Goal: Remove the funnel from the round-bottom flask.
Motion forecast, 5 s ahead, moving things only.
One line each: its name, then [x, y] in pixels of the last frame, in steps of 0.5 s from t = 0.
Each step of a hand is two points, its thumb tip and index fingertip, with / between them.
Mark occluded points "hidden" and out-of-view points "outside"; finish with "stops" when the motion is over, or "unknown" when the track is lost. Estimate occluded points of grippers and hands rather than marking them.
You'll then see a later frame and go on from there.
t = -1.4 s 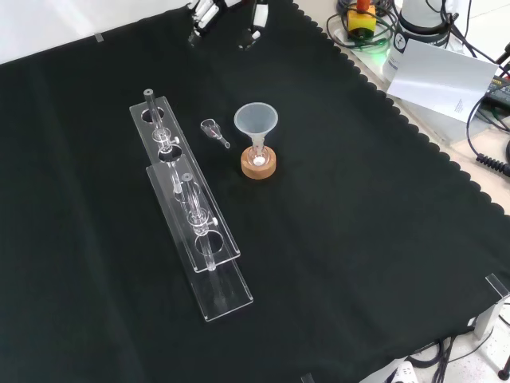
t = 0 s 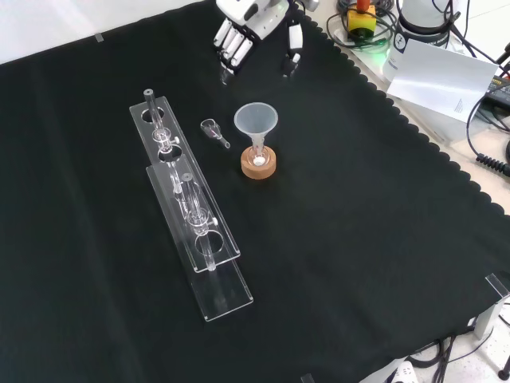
white five-fingered robot hand: [286, 77]/[225, 83] [292, 89]/[227, 99] [296, 99]/[228, 111] [294, 101]/[228, 112] [293, 110]/[230, 123] [281, 112]/[217, 123] [281, 116]/[216, 128] [281, 116]/[216, 129] [286, 116]/[221, 132] [289, 122]/[225, 138] [287, 124]/[224, 140]

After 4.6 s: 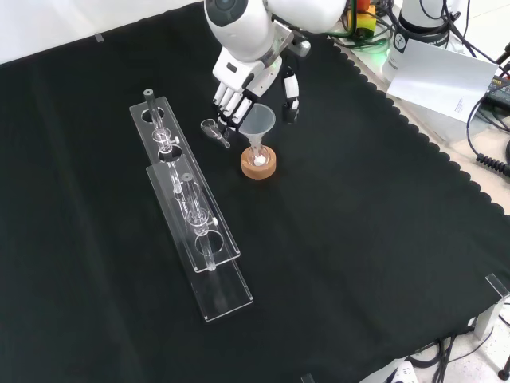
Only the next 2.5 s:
translucent plastic funnel: [254, 126] [254, 126] [257, 124] [256, 120] [253, 107] [248, 93]
white five-fingered robot hand: [289, 123]/[225, 139] [286, 124]/[224, 140] [283, 123]/[228, 138] [283, 119]/[227, 131] [280, 106]/[222, 120] [274, 94]/[217, 105]

